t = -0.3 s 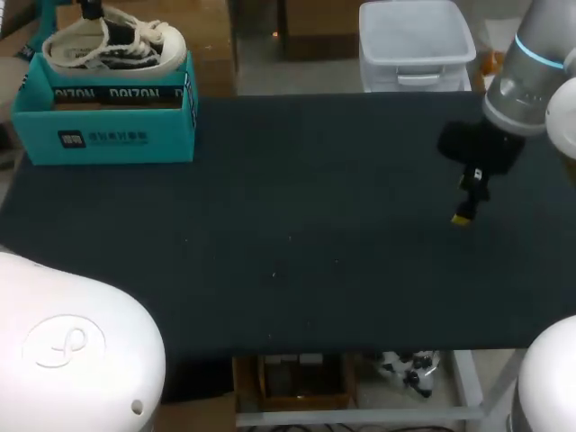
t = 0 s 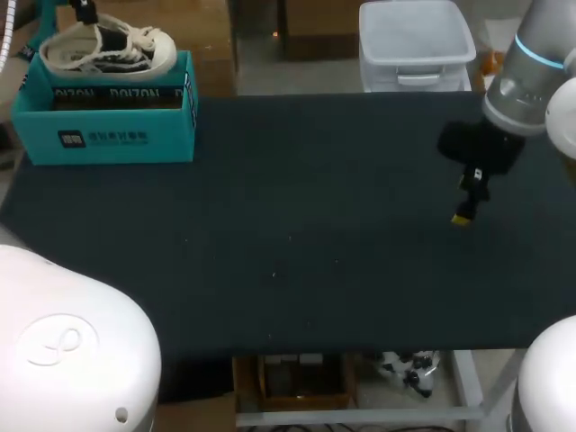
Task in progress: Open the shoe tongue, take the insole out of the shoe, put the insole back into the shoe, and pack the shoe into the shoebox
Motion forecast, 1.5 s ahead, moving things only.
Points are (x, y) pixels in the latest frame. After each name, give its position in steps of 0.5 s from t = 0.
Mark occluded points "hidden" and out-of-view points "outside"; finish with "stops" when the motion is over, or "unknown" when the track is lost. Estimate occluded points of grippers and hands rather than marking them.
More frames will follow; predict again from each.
black and cream canvas sneaker: (109, 51) (118, 82) (122, 101) (123, 103)
robot's left gripper: (95, 21) (108, 55) (114, 79) (115, 67)

